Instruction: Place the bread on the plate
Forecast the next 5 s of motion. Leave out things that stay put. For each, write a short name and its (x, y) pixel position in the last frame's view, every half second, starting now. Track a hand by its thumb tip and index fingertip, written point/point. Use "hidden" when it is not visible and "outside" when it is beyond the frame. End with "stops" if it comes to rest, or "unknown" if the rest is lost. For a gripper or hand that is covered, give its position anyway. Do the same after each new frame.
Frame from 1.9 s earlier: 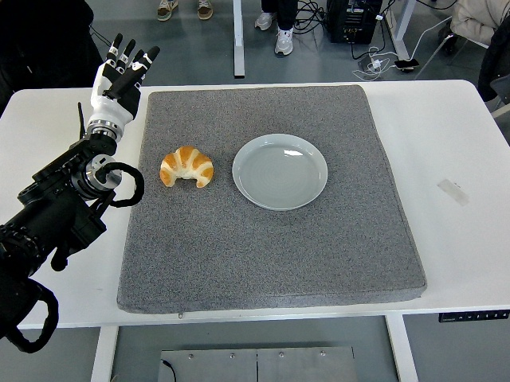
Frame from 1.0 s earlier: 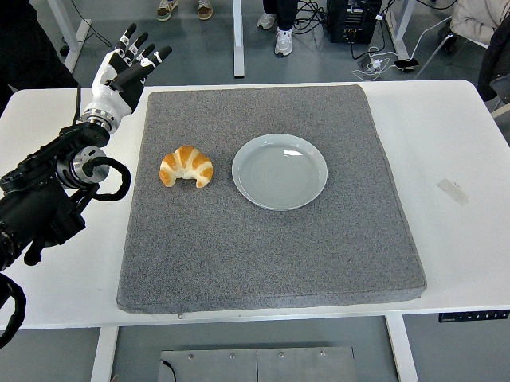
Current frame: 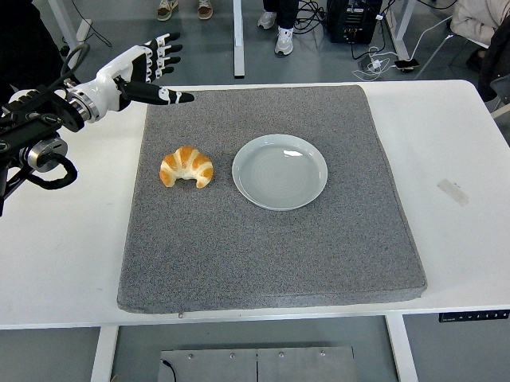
croissant: (186, 166) (186, 166) (186, 166) (186, 166) (186, 166) (187, 166) (188, 165) (190, 164) (192, 167) (188, 144) (188, 115)
white and black robot hand: (193, 98)/(173, 69) (188, 139)/(187, 85) (183, 172)/(199, 110) (182, 184)/(203, 120) (184, 185)/(207, 123) (182, 181)/(203, 120) (188, 183)/(206, 129) (192, 183)/(206, 144) (191, 184)/(212, 156) (190, 160)/(210, 136) (192, 131)/(212, 106)

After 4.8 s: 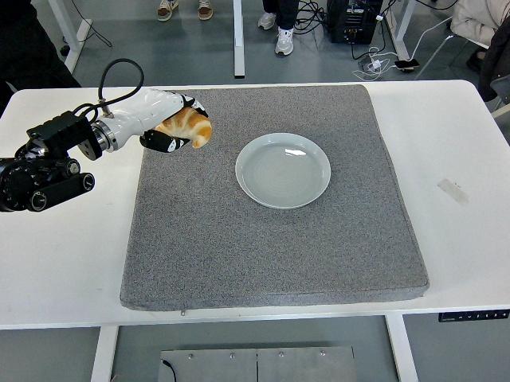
croissant: (185, 125) (193, 99) (207, 91) (248, 120) (260, 140) (267, 156) (268, 168) (265, 173) stops
white and black robot hand: (188, 141)/(207, 116) (197, 114)/(219, 90) (212, 107)/(235, 82) (250, 135)/(275, 112) (260, 153)/(285, 132) (267, 168)/(291, 148) (267, 180)/(291, 160) (265, 185)/(289, 164) (264, 188)/(292, 159) (263, 186)/(297, 140) (267, 156)/(298, 95)

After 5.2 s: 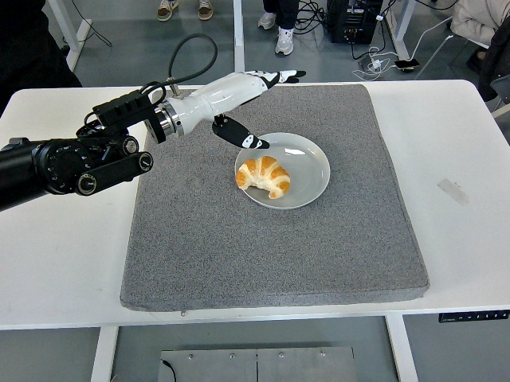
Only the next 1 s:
white and black robot hand: (269, 146)/(298, 80) (229, 67)/(208, 12) (189, 45)/(157, 16)

